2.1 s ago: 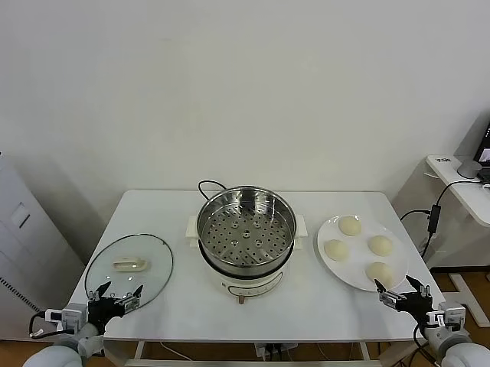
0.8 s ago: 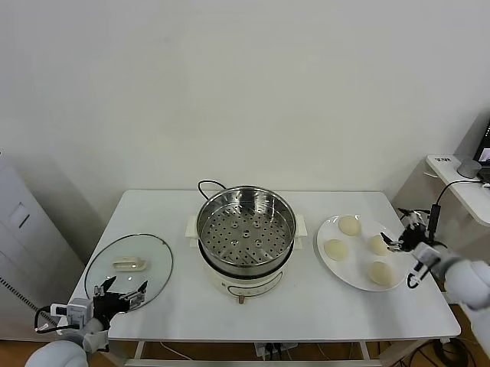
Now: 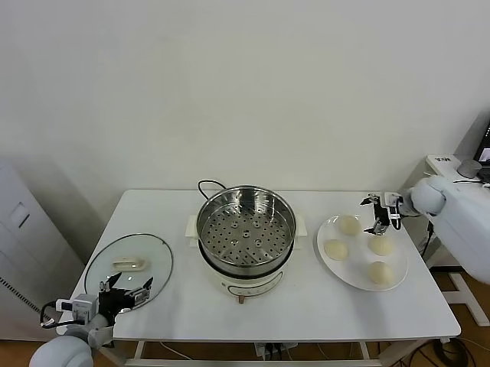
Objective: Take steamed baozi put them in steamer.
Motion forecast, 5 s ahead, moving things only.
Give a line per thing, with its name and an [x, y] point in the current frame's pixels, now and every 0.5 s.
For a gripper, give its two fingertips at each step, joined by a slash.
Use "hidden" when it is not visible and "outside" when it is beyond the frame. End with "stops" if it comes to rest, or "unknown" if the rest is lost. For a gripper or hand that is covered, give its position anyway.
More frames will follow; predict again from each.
white baozi: [349, 225] [349, 225] [349, 225] [348, 225] [347, 222] [336, 190] [286, 171] [252, 186] [248, 204] [246, 210] [245, 213]
robot's left gripper: [120, 276]/[150, 279] [123, 276]/[152, 280] [126, 277]/[155, 281] [128, 276]/[157, 281] [128, 275]/[158, 280] [129, 273]/[159, 278] [134, 273]/[163, 278] stops
robot's right gripper: [364, 207]/[367, 231] [357, 209]/[362, 233] [353, 214]/[357, 235] [350, 218]/[353, 233] [352, 212]/[354, 226] [326, 173]/[332, 187] [266, 168]/[278, 180] [248, 189]/[263, 195] [242, 206]/[258, 211] [238, 211]/[258, 217] [240, 197]/[266, 206]

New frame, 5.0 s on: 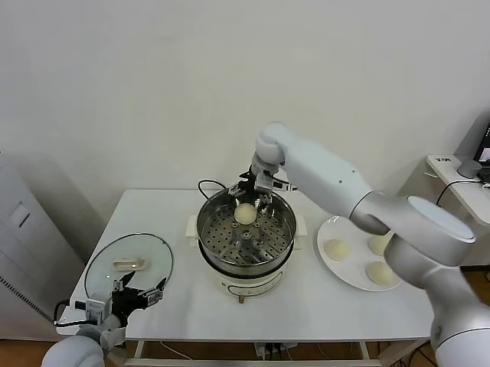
white baozi: [335, 249] [335, 249] [335, 249] [335, 249] [335, 249] [335, 249] [335, 249] [329, 224] [298, 204] [248, 198] [228, 220]
robot's right gripper: [238, 199]/[265, 208] [286, 189]/[312, 204] [326, 200]/[342, 223] [336, 221]/[348, 244] [335, 233]/[345, 256] [334, 239]/[341, 257] [335, 243]/[340, 255] [330, 213]/[336, 226] [299, 187]/[303, 201] [248, 195]/[249, 209] [231, 217]/[231, 231]

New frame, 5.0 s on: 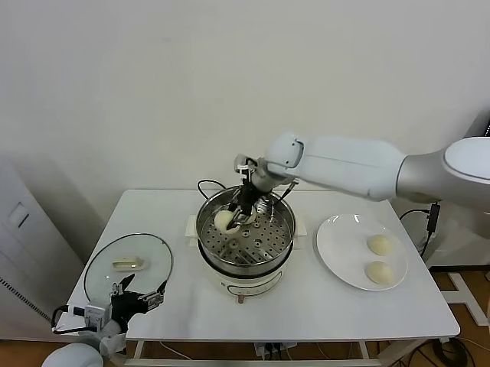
white baozi: [227, 222] [223, 230] stops
white baozi: [380, 272] [380, 272] [380, 272] [380, 272] [380, 272] [380, 272] [380, 272] [380, 272] [373, 260] [361, 240] [324, 231]
robot's right gripper: [231, 218]/[230, 232] [230, 224]/[229, 239] [234, 211]/[232, 236] [293, 197]/[297, 223] [351, 215]/[362, 241] [367, 234]/[380, 259] [370, 251]/[384, 276] [374, 260]/[387, 284] [376, 267]/[384, 280] [367, 246]/[375, 259] [306, 194]/[315, 206]

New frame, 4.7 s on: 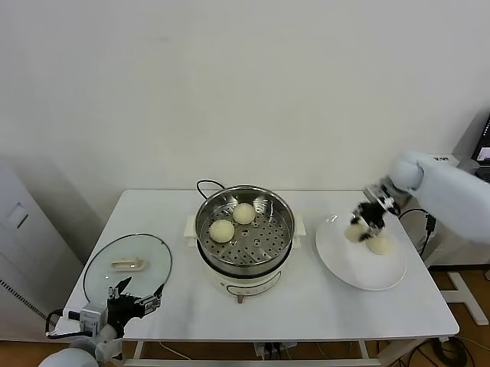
white baozi: [356, 232] [302, 230] [248, 228] [243, 242] [247, 254] stops
robot's right gripper: [347, 222]/[355, 235] [275, 192]/[286, 203] [231, 224]/[248, 229] [236, 251]/[254, 252] [236, 261]/[260, 259] [247, 221]/[277, 227] [320, 183]/[343, 202] [363, 196]/[381, 218] [379, 218]/[394, 240] [380, 230]/[393, 253] [380, 236]/[388, 253]

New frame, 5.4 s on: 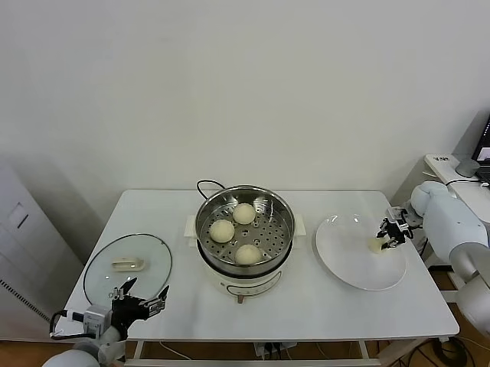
white baozi: [379, 245] [377, 217] [346, 197] [309, 198] [284, 204] [270, 216] [270, 226] [270, 230] stops
robot's left gripper: [135, 281]/[166, 287] [134, 281]/[165, 288] [136, 281]/[166, 288] [136, 281]/[167, 288] [136, 280]/[167, 287] [134, 280]/[165, 286] [134, 281]/[164, 287] [133, 281]/[164, 287] [131, 277]/[162, 283] [128, 268]/[159, 273] [121, 261]/[153, 269]
robot's right gripper: [381, 241]/[384, 249] [377, 211]/[380, 218] [349, 193]/[351, 201] [311, 193]/[312, 202] [283, 202]/[284, 210] [276, 214]/[277, 223] [275, 225]/[276, 236] [272, 208]/[273, 234] [291, 174]/[284, 198] [326, 157]/[305, 173] [375, 182]/[349, 187]

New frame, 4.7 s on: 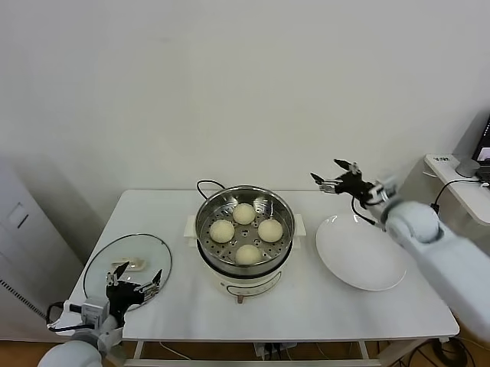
glass lid with cream handle: [129, 273] [129, 273] [129, 273] [129, 273] [128, 273] [128, 273] [123, 267] [118, 248] [137, 225] [168, 212] [208, 209]
robot's left gripper: [128, 265]/[159, 271] [114, 255]/[144, 266] [106, 251]/[128, 269] [119, 253]/[128, 272] [121, 248]/[125, 266] [122, 243]/[125, 259] [123, 245]/[124, 251] [111, 226]/[112, 227] [126, 196]/[127, 198] [162, 188]/[162, 190] [207, 183]/[207, 184]
robot's right gripper: [341, 163]/[317, 175] [392, 194]/[364, 196] [403, 224]/[376, 222] [399, 235]/[371, 233] [395, 239]/[368, 237] [395, 240]/[368, 238] [396, 239]/[369, 238] [398, 237]/[370, 236] [394, 231]/[366, 231] [388, 228]/[362, 229] [388, 229]/[362, 229]

